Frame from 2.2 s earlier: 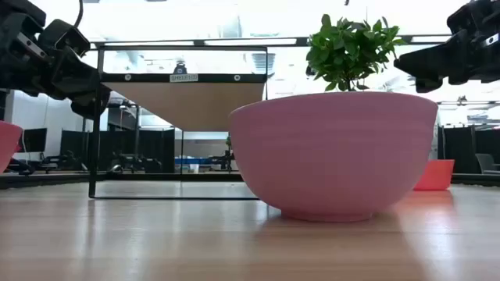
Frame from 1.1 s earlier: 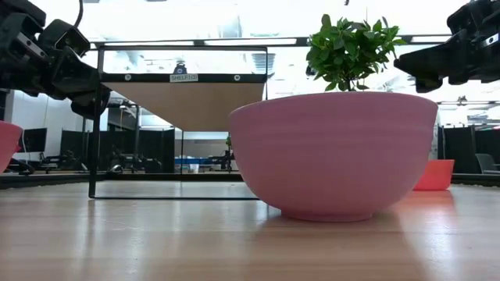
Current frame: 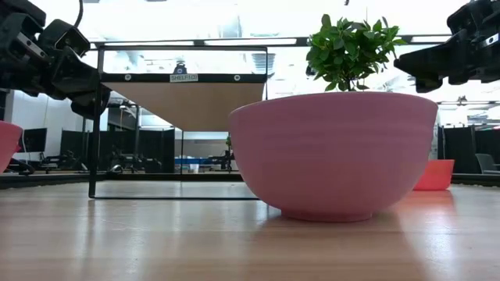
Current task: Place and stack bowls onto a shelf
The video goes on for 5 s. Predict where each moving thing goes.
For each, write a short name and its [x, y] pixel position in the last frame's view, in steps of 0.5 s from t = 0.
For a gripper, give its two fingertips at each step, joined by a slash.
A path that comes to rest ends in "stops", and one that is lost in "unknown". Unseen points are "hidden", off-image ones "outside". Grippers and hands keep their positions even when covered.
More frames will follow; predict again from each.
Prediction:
robot's left gripper: [118, 85]/[118, 85] [122, 73]/[122, 73] outside outside outside [145, 4]/[145, 4] outside stops
robot's right gripper: [400, 69]/[395, 71] [400, 69]/[395, 71] [400, 69]/[395, 71] [399, 39]/[395, 46] [384, 24]/[381, 32] [375, 37]/[377, 44] [371, 65]/[375, 70] [371, 97]/[375, 98] [359, 108]/[363, 109] [335, 105]/[339, 107] [343, 111]/[354, 116]

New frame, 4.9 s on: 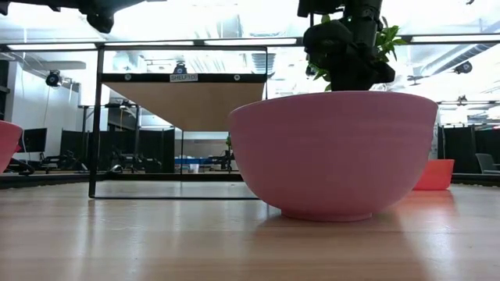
green bowl: hidden hidden hidden hidden [324, 82] [303, 25] [265, 45] [227, 65] [213, 80] stops
robot's right gripper: [339, 105]/[349, 110] [356, 140]/[367, 143] [351, 157]/[359, 159] [350, 146]/[350, 146] [344, 84]/[344, 84] [307, 36]/[307, 36] [248, 54]/[248, 54] [242, 85]/[242, 85] [238, 92]/[239, 93] [228, 91]/[234, 95] [228, 59]/[233, 65]

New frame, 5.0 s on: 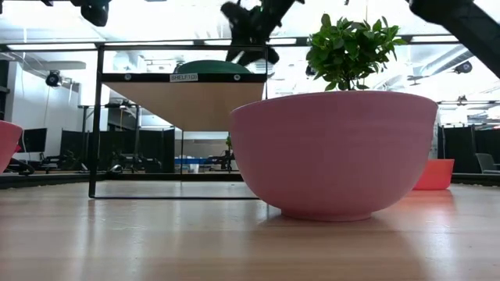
robot's left gripper: outside outside outside outside outside outside outside [140, 2]/[140, 2] [152, 16]/[152, 16] [159, 16]/[159, 16] [160, 18]/[160, 18]
robot's right gripper: [228, 59]/[233, 65] [223, 37]/[223, 39] [226, 85]/[226, 85] [228, 91]/[228, 91] [192, 73]/[192, 73] [207, 84]/[207, 84] [229, 68]/[229, 68] [271, 30]/[271, 30] [329, 96]/[329, 96] [348, 115]/[349, 116] [386, 137]/[398, 136]

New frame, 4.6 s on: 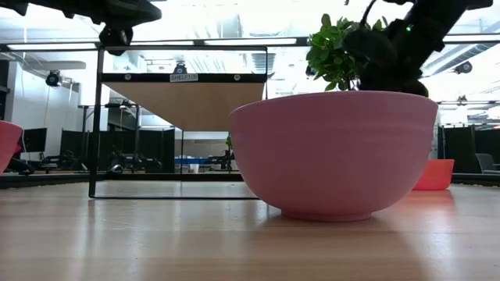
orange-red bowl: [427, 175] [428, 175] [429, 175] [429, 169] [413, 148] [334, 80] [260, 29] [212, 49] [209, 72] [209, 78] [209, 78]
robot's left gripper: [159, 17]/[159, 17] [160, 18]/[160, 18] [162, 19]/[162, 19] [165, 22]/[165, 22] [168, 24]/[168, 24] [168, 23]/[168, 23] [168, 13]/[168, 13] outside outside outside outside
robot's right gripper: [356, 119]/[359, 120] [388, 140]/[400, 139] [387, 166]/[398, 163] [398, 176]/[398, 176] [386, 147]/[386, 147] [328, 47]/[328, 47] [245, 18]/[245, 18] [199, 35]/[199, 35] [198, 62]/[201, 64] [194, 32]/[199, 38] [238, 17]/[238, 17]

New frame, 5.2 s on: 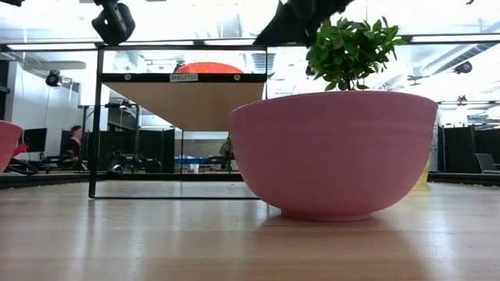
orange-red bowl: [209, 78] [200, 77] stops
small coral pink bowl: [0, 148] [0, 148] [0, 148] [0, 148] [0, 148] [0, 148] [0, 148] hidden hidden hidden [176, 9]
robot's left gripper: outside outside outside [14, 81]/[14, 81] outside outside outside outside [3, 37]/[3, 37] outside [161, 23]/[161, 23]
robot's right gripper: [255, 45]/[255, 45] [237, 88]/[237, 88] [254, 85]/[254, 85] [255, 54]/[255, 54] [255, 54]/[255, 54] [255, 53]/[255, 53] [258, 53]/[258, 53] [258, 52]/[258, 52] [273, 45]/[273, 45] [330, 22]/[330, 22] [352, 25]/[352, 25]

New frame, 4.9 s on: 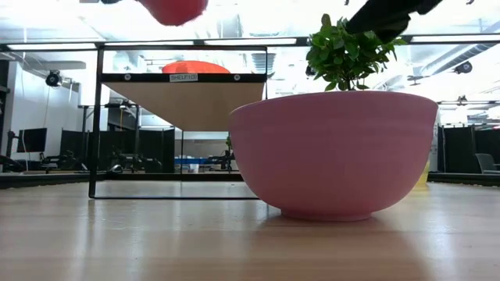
small coral pink bowl: [172, 2] [192, 37] [204, 58] hidden hidden hidden hidden hidden hidden hidden hidden
robot's left gripper: [156, 11]/[156, 11] [179, 49]/[179, 49] [188, 61]/[188, 61] [186, 75]/[186, 75] [185, 77]/[187, 75] [187, 67]/[192, 63] [194, 31]/[194, 31] [185, 57]/[185, 57] [183, 73]/[183, 73] [182, 35]/[182, 35] outside
robot's right gripper: [350, 23]/[350, 23] [354, 25]/[354, 25] [356, 29]/[356, 29] [357, 30]/[357, 30] [357, 31]/[357, 31] [355, 32]/[355, 32] [351, 27]/[351, 27] [351, 27]/[351, 27] [348, 22]/[348, 22] [344, 25]/[344, 25] [325, 71]/[325, 71]

